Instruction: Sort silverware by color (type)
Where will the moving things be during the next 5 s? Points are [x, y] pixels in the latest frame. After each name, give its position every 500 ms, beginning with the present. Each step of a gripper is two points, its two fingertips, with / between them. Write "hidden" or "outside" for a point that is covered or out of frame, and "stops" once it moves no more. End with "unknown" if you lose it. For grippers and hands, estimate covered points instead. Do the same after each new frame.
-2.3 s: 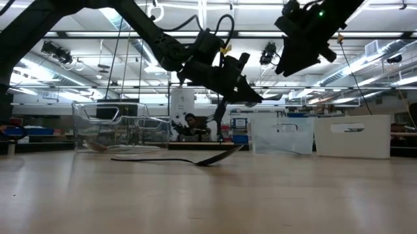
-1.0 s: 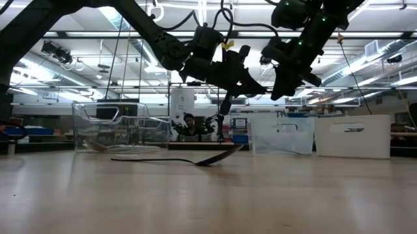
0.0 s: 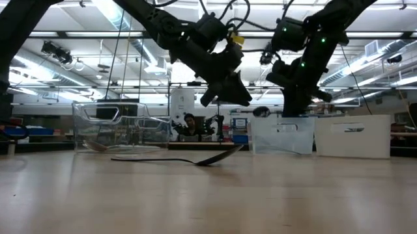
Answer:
small metal spoon: [276, 112] [278, 133] [278, 143] [279, 149] stops
large metal spoon: [186, 159] [186, 159] [186, 159] [186, 159] [186, 159] [186, 159] [185, 159] [192, 149] [213, 128] [253, 97] [291, 68]
robot's left gripper: [251, 99]/[248, 104] [237, 118]/[236, 119] [212, 136]/[210, 136] [199, 140]/[195, 140] [187, 151]/[180, 154] [179, 164]/[173, 168] [173, 167]/[172, 167] [183, 148]/[182, 148] [199, 135]/[199, 135] [248, 97]/[248, 97] [280, 71]/[280, 72]
robot's right gripper: [283, 119]/[284, 119] [286, 131]/[288, 132] [275, 94]/[279, 97] [273, 73]/[275, 77] [272, 62]/[273, 67] [277, 53]/[277, 58] [283, 46]/[283, 53] [294, 65]/[295, 71] [286, 78]/[288, 85] [276, 76]/[278, 83] [274, 72]/[277, 80]

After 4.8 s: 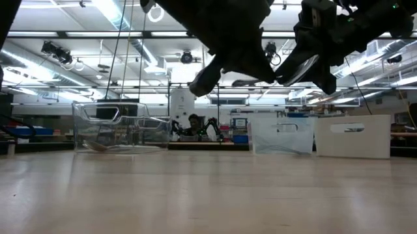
large metal spoon: [280, 75] [294, 64] [299, 58] [302, 66] [305, 78] [305, 83] [295, 87] [284, 83] [271, 83] [260, 82] [266, 100]
robot's left gripper: [271, 79]/[271, 79] [286, 68]/[285, 68] [294, 56]/[293, 57] [291, 59]/[290, 61] [289, 53]/[285, 67] [279, 68]/[283, 74] [271, 86]/[276, 87] [246, 76]/[247, 76] [200, 69]/[197, 68] [171, 57]/[169, 54] [155, 65]/[153, 62]
robot's right gripper: [276, 75]/[278, 83] [271, 60]/[273, 73] [268, 59]/[271, 72] [266, 56]/[266, 57] [270, 74]/[270, 74] [278, 71]/[278, 72] [271, 73]/[271, 74] [266, 73]/[266, 74] [254, 73]/[254, 73] [244, 73]/[244, 74] [250, 98]/[251, 98]

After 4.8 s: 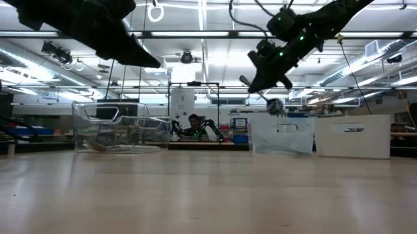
large metal spoon: [263, 97] [268, 104] [272, 107] [274, 112] [276, 118] [286, 135] [288, 143] [289, 148] stops
robot's left gripper: [161, 64]/[159, 62] [152, 60]/[150, 56] [150, 59]/[148, 56] [150, 59]/[148, 56] [150, 60]/[148, 56] [150, 60]/[148, 56] [148, 66]/[145, 62] [141, 60]/[138, 57] [124, 69]/[121, 65] [113, 67]/[111, 62] [109, 63]/[106, 58]
robot's right gripper: [248, 89]/[249, 89] [252, 99]/[253, 100] [255, 103]/[256, 104] [255, 104]/[256, 104] [260, 113]/[261, 114] [263, 132]/[263, 133] [267, 140]/[269, 140] [261, 122]/[266, 125] [260, 86]/[264, 90] [286, 72]/[289, 78] [301, 80]/[304, 86]

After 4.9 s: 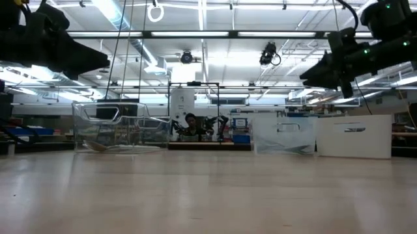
robot's right gripper: [299, 75]/[302, 81] [303, 80]/[305, 88] stops

